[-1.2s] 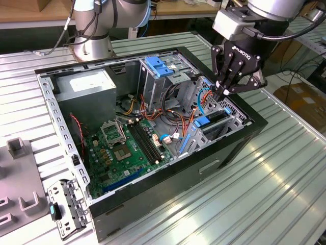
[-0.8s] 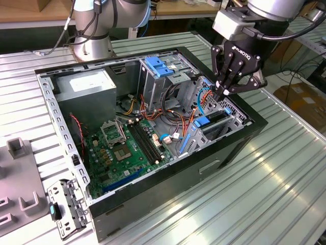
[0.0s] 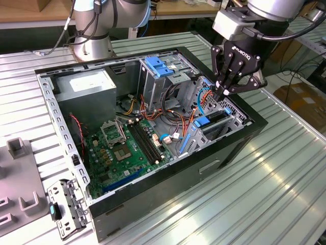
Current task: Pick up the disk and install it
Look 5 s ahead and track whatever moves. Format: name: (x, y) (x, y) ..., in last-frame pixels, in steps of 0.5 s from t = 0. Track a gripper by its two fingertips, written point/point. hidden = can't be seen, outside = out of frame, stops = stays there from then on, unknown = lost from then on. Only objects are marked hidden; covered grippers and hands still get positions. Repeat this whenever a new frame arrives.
gripper: (220, 98)/(220, 98) (221, 98)/(221, 98) (220, 101)/(221, 101) (220, 104)/(220, 104) (219, 106)/(219, 106) (219, 108)/(219, 108) (218, 111)/(218, 111) (216, 115)/(216, 115) (215, 115)/(216, 115) (217, 113)/(217, 113) (217, 113)/(217, 113)

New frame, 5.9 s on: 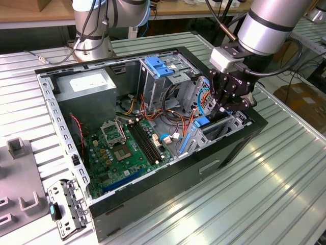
gripper: (217, 112)/(217, 113) (217, 112)/(217, 113) (217, 112)/(217, 112) (220, 111)/(220, 111) (221, 109)/(221, 109) (223, 105)/(223, 105) (225, 104)/(225, 104) (229, 102)/(229, 102) (231, 100)/(231, 100) (233, 97)/(233, 97) (234, 96)/(234, 96)

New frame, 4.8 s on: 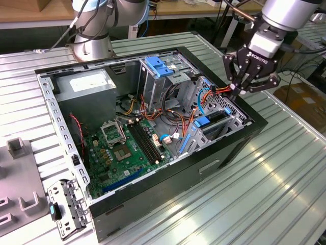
gripper: (233, 96)/(234, 96) (234, 96)/(234, 96) (237, 94)/(238, 94) (238, 91)/(238, 91) (237, 86)/(238, 86) (237, 83)/(237, 84) (237, 82)/(237, 82) (235, 82)/(238, 83) (234, 81)/(239, 83) stops

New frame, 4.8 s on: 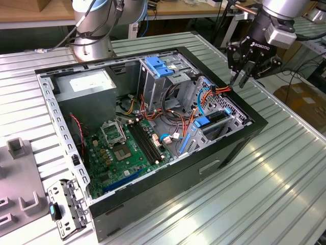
gripper: (232, 81)/(240, 84) (231, 82)/(239, 84) (230, 83)/(238, 85) (228, 84)/(236, 86) (227, 85)/(235, 86) (226, 85)/(234, 86) (226, 85)/(234, 86) (227, 85)/(235, 86) (227, 85)/(235, 85) (226, 86)/(234, 86) (229, 85)/(232, 85)

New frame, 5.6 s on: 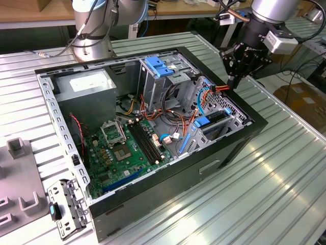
gripper: (230, 84)/(232, 84) (229, 84)/(232, 85) (228, 85)/(231, 85) (228, 85)/(230, 85) (226, 86)/(229, 86) (226, 86)/(229, 86) (224, 87)/(227, 87) stops

